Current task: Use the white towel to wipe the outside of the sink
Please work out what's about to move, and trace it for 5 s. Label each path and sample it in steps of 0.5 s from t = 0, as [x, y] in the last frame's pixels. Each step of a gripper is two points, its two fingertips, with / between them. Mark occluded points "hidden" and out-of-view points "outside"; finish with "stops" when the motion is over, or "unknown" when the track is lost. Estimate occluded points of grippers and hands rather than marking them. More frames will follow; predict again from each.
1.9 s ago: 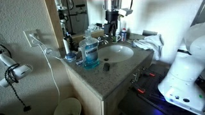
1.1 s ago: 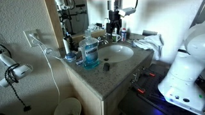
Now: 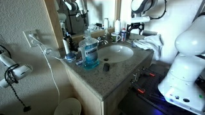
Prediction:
gripper: [139, 35]/[130, 35] [147, 33]/[138, 33] [156, 32]/[147, 32] [161, 38]/[153, 37] [160, 41]/[151, 41] [156, 40]/[148, 40] [155, 40]/[148, 39] [156, 41]/[148, 40] [153, 41]/[150, 41] [151, 41]/[151, 41] [152, 36]/[151, 36]

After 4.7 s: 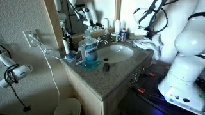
white towel: [150, 44] [148, 41] [145, 37] [141, 39] [136, 44] [131, 49] [127, 64] [127, 68] [127, 67] [129, 64] [131, 61]
gripper: [151, 40]/[151, 40] [153, 33]/[152, 33] [151, 23]/[150, 23] [146, 11]/[146, 11] [144, 9]/[143, 10] [137, 24]/[136, 25] [131, 46]/[131, 46] [125, 60]/[125, 60] [128, 62]/[127, 62] [133, 54]/[132, 54] [138, 52]/[137, 52]

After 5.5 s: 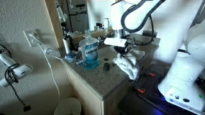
white towel: [129, 63] [125, 64] [124, 65] [128, 64] [131, 61] [130, 63] [128, 65] [127, 64] [132, 55] [141, 42] [145, 37]
gripper: [123, 58]/[122, 58] [112, 60]/[112, 59] [118, 58]/[117, 58] [133, 56]/[132, 56] [140, 50]/[140, 50] [130, 55]/[129, 55] [120, 62]/[120, 62] [124, 57]/[123, 57] [137, 40]/[137, 40] [146, 25]/[145, 25] [152, 19]/[152, 19]

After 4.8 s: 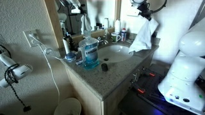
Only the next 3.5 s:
white towel: [144, 38] [147, 37] [149, 36] [150, 36] [149, 38] [148, 42] stops
gripper: [149, 20]/[149, 20] [154, 20]/[153, 19] [155, 19]/[154, 19] [156, 18]/[155, 17] [155, 20]/[152, 19] [153, 20]/[148, 18] [147, 17]/[139, 15] [140, 8]/[132, 6]

